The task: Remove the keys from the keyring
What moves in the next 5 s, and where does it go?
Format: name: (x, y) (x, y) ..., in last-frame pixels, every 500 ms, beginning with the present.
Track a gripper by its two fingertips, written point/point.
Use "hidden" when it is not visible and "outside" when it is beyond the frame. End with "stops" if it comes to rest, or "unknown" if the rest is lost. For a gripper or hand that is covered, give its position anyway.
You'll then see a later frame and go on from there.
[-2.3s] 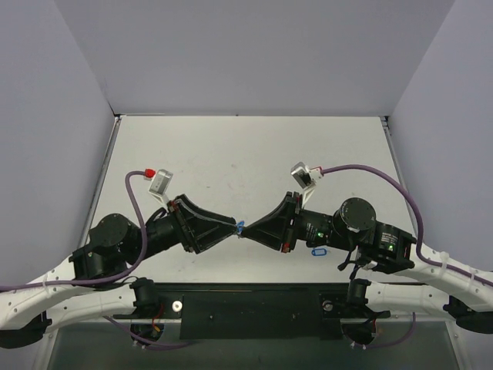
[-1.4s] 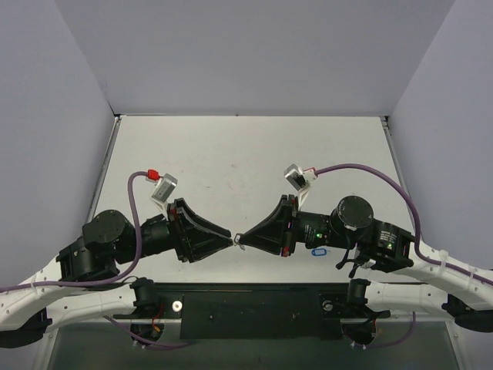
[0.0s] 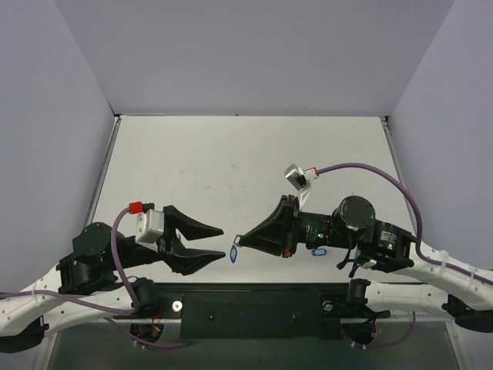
blue key tag: (233, 254) (238, 250) (243, 256) (248, 264) (251, 272) (248, 264) (246, 257) (237, 285) (238, 280) (242, 281) (247, 282)
small metal keyring: (238, 240) (238, 240) (241, 244) (245, 249) (248, 257) (248, 262) (248, 266) (239, 270) (238, 266) (240, 265) (241, 265)
robot's left gripper: (223, 231)/(225, 252) (236, 238)/(237, 251) (243, 248)/(243, 251) (246, 252)/(246, 252) (250, 272)/(250, 272) (251, 284)/(251, 284) (243, 271)/(250, 282) (226, 243)/(231, 260) (230, 239)/(228, 265) (234, 245)/(230, 271) (243, 254)/(239, 276)
robot's right gripper: (239, 240)/(240, 238) (239, 240)/(240, 238) (241, 240)/(242, 238) (245, 242)/(245, 240) (247, 263)/(247, 260) (250, 273)/(250, 271) (244, 268)/(246, 266) (240, 267)/(241, 265) (235, 266)/(236, 264) (238, 262)/(238, 260) (242, 259)/(242, 257)

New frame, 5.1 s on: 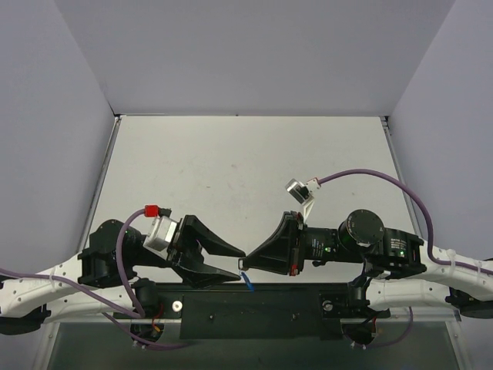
blue key tag: (248, 282) (249, 273) (253, 271) (248, 265) (250, 268) (248, 265) stops
small metal keyring: (242, 264) (245, 261) (248, 257) (250, 254) stops
robot's left gripper: (245, 255)/(241, 276) (249, 263)/(246, 279) (251, 278)/(247, 291) (249, 272)/(246, 284) (245, 253)/(243, 274) (255, 252)/(253, 275) (255, 248)/(255, 271) (257, 251)/(259, 276) (255, 246)/(260, 272) (256, 243)/(261, 267) (258, 246)/(262, 264)
robot's right gripper: (242, 260)/(243, 258) (245, 262)/(246, 260) (250, 251)/(251, 250) stops

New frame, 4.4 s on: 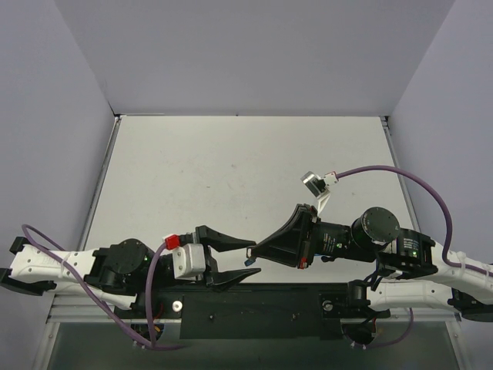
blue key tag: (250, 261) (249, 262) (251, 264) (252, 266) (252, 274) (249, 286) (247, 289) (243, 280) (243, 280) (246, 295) (250, 291)
small metal keyring: (250, 252) (251, 252) (251, 252) (251, 253) (250, 258) (246, 265) (244, 267) (245, 270) (245, 278) (245, 285) (250, 280)
robot's left gripper: (255, 243)/(260, 267) (258, 245)/(262, 264) (257, 248)/(260, 258) (255, 254)/(256, 260) (256, 261)/(257, 263) (254, 270)/(254, 271) (250, 271)/(250, 271) (247, 256)/(251, 277) (241, 247)/(242, 270) (233, 242)/(230, 271) (238, 250)/(236, 284)
robot's right gripper: (251, 249)/(251, 248) (251, 249)/(251, 247) (251, 248)/(252, 246) (251, 249)/(251, 247) (249, 255)/(250, 253) (244, 267)/(245, 264) (244, 269)/(244, 266) (245, 275)/(244, 272) (246, 281)/(246, 278) (245, 285)/(245, 282) (252, 281)/(252, 278)

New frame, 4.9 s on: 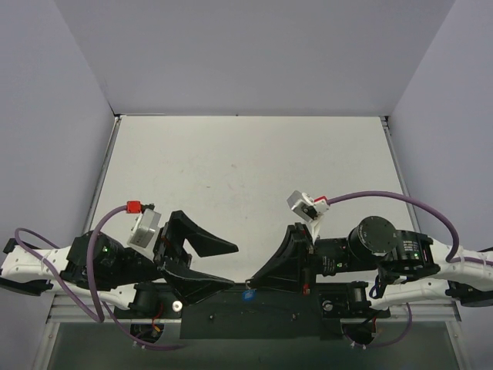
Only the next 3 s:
blue key tag: (248, 294) (256, 280) (265, 265) (273, 252) (276, 251) hidden hidden
small metal keyring: (249, 284) (256, 267) (262, 251) (276, 245) hidden hidden (257, 251)
robot's left gripper: (237, 248)/(235, 281) (248, 256)/(247, 288) (265, 271)/(267, 283) (247, 256)/(252, 261) (213, 258)/(220, 260) (215, 259)/(235, 265) (213, 261)/(233, 267)
robot's right gripper: (250, 283)/(249, 280) (254, 274)/(254, 271) (261, 250)/(262, 248) (281, 240)/(282, 241) (272, 243)/(276, 245) (247, 246)/(270, 250) (260, 242)/(282, 248)

